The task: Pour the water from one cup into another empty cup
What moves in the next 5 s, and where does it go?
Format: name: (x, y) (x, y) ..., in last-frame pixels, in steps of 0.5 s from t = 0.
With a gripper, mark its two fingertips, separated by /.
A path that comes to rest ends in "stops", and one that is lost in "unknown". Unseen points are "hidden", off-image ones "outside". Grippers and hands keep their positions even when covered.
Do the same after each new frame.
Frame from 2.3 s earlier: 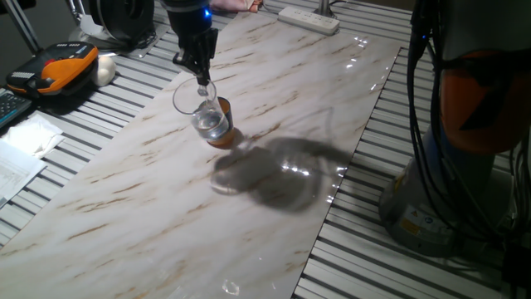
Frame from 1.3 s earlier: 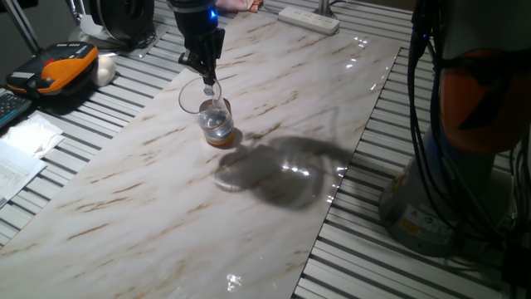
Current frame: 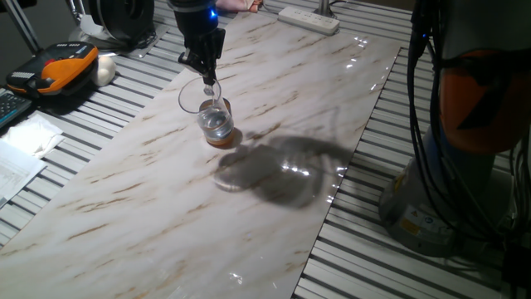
clear glass cup: (206, 108) (206, 108) (205, 108) (204, 107) (205, 107) (205, 107) (205, 107) (205, 107) (206, 106) (208, 98) (212, 86)
gripper: (210, 82)/(211, 81) (210, 82)/(211, 81) (210, 82)/(211, 81) (210, 82)/(211, 81) (210, 82)/(211, 81) (210, 82)/(211, 81) (210, 82)/(211, 81) (210, 82)/(211, 81) (210, 82)/(211, 81) (210, 72)/(212, 71) (215, 60)/(216, 59)

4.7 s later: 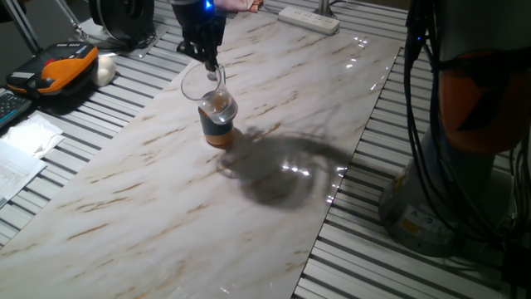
clear glass cup: (209, 94) (214, 81) (220, 72) (226, 66) (229, 64) (228, 67) (226, 71) (224, 73) (223, 74) stops
gripper: (212, 69)/(213, 68) (217, 55)/(218, 54) (222, 48)/(223, 47) (229, 42)/(230, 41) (232, 40)/(233, 39) (232, 44)/(233, 43) (229, 49)/(230, 48) (227, 52)/(228, 51) (226, 53)/(227, 52) (225, 56)/(226, 55) (224, 57)/(225, 56)

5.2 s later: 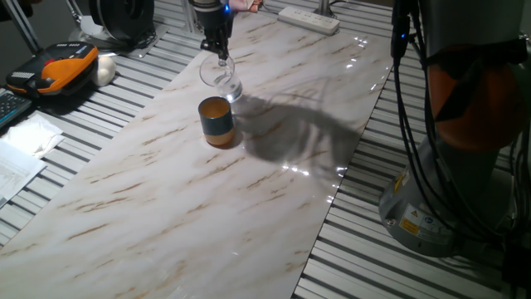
gripper: (224, 57)/(224, 56) (222, 59)/(223, 58) (220, 59)/(220, 58) (218, 58)/(219, 57) (218, 58)/(218, 57) stops

